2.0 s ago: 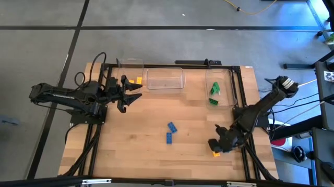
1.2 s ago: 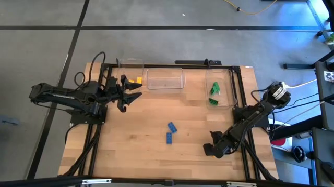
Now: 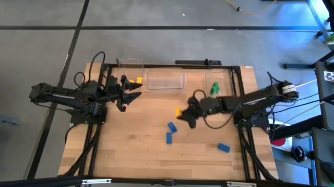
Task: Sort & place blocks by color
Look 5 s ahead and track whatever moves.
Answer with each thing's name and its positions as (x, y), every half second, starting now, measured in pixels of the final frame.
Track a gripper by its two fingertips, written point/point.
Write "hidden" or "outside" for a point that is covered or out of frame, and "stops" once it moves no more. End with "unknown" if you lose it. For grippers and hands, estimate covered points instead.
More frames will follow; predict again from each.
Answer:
yellow block: (178, 112) (166, 107) (161, 103) (160, 102) (160, 102) (146, 93) (141, 92) stops
robot's left gripper: (142, 85)/(141, 92) (143, 86)/(143, 93) (155, 91)/(154, 99) (163, 99)/(163, 108) (163, 101)/(163, 105) (149, 89)/(150, 93) (143, 87)/(143, 90) (143, 87)/(143, 90) (143, 87)/(143, 91) (143, 87)/(143, 91) (141, 75)/(143, 77)
robot's right gripper: (177, 119)/(178, 116) (165, 112)/(165, 108) (159, 109)/(159, 106) (159, 109)/(159, 105) (159, 109)/(159, 105) (171, 107)/(173, 98) (185, 97)/(186, 89) (188, 94)/(187, 86) stops

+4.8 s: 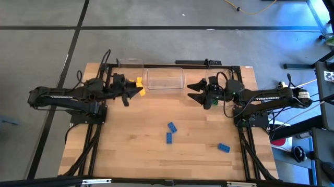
yellow block: (141, 89) hidden (130, 74) (132, 76) stops
robot's left gripper: (142, 84)/(143, 87) (132, 68)/(135, 69) (132, 71)/(135, 72) (133, 74)/(136, 75) (132, 73)/(137, 75) (131, 72)/(138, 74) (138, 58)/(145, 61) (153, 77)/(154, 83) (151, 86)/(151, 95) (151, 87)/(151, 97) (151, 84)/(152, 93)
robot's right gripper: (188, 94)/(187, 86) (187, 95)/(187, 87) (187, 96)/(187, 88) (186, 96)/(187, 89) (186, 96)/(187, 89) (186, 96)/(187, 89) (186, 96)/(187, 89) (187, 100)/(186, 93) (187, 101)/(186, 91) (187, 99)/(186, 89) (191, 117)/(190, 110)

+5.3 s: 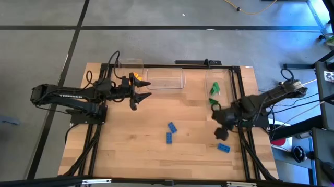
blue block: (224, 148) hidden hidden hidden (182, 118) (176, 108) (172, 101) (172, 98) (172, 99) (172, 100) (165, 95)
robot's left gripper: (151, 84)/(152, 93) (151, 84)/(151, 93) (150, 83)/(151, 92) (150, 81)/(151, 90) (150, 81)/(151, 90) (150, 83)/(151, 92) (150, 83)/(151, 92) (155, 86)/(155, 95) (169, 92)/(169, 100) (174, 95)/(174, 103) (171, 95)/(171, 98)
robot's right gripper: (216, 139)/(221, 131) (225, 149)/(230, 140) (225, 153)/(230, 144) (229, 150)/(230, 146) (199, 136)/(200, 131) (173, 109)/(173, 105) (171, 108)/(171, 104) (170, 105)/(170, 101) (169, 106)/(170, 102) (169, 107)/(169, 103) (172, 107)/(172, 99)

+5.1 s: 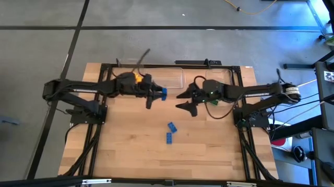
blue block: (164, 94) (153, 89) (157, 73) (160, 77) (163, 81) stops
robot's left gripper: (167, 91)/(167, 95) (155, 84)/(156, 87) (158, 69)/(160, 72) (165, 73)/(168, 75) (162, 78)/(166, 78) (160, 77)/(168, 79) (165, 60)/(171, 65) (158, 86)/(159, 94) (156, 87)/(157, 95) stops
robot's right gripper: (176, 106)/(176, 98) (192, 99)/(194, 91) (192, 93)/(194, 85) (192, 93)/(195, 85) (192, 92)/(195, 84) (192, 92)/(195, 84) (192, 92)/(195, 84) (192, 93)/(195, 86) (192, 93)/(195, 86) (192, 102)/(196, 97) (176, 124)/(184, 117)

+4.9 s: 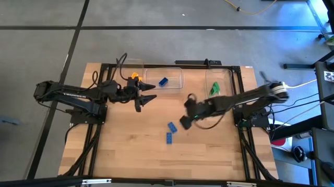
blue block: (172, 127) hidden hidden hidden hidden hidden hidden (180, 108) (176, 100) (174, 93) (173, 89)
robot's left gripper: (156, 87)/(157, 95) (156, 86)/(157, 95) (156, 87)/(157, 95) (156, 86)/(157, 95) (156, 86)/(157, 95) (156, 86)/(157, 95) (156, 87)/(157, 95) (158, 90)/(158, 99) (169, 88)/(171, 98) (171, 86)/(172, 92) (178, 84)/(178, 92)
robot's right gripper: (181, 121)/(188, 114) (169, 130)/(177, 124) (170, 131)/(178, 125) (173, 130)/(176, 128) (173, 131)/(176, 128) (173, 131)/(176, 127) (179, 120)/(182, 117) (181, 109)/(183, 107) (178, 101)/(179, 98) (176, 96)/(176, 93) (173, 93)/(174, 89)

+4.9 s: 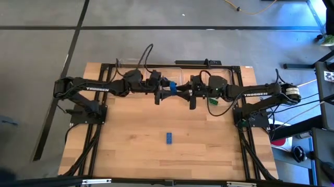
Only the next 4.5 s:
blue block: (173, 88) (171, 90) (166, 83) (160, 79) (157, 77) (162, 71) (165, 81) (166, 83) stops
robot's left gripper: (176, 85)/(177, 92) (177, 85)/(177, 89) (175, 80)/(174, 83) (161, 71)/(161, 74) (160, 74)/(160, 77) (167, 63)/(169, 65) (167, 77)/(170, 79) (168, 80)/(171, 83) (166, 72)/(170, 76) (155, 73)/(157, 78)
robot's right gripper: (174, 93)/(175, 89) (172, 93)/(173, 90) (174, 90)/(175, 85) (190, 84)/(194, 75) stops

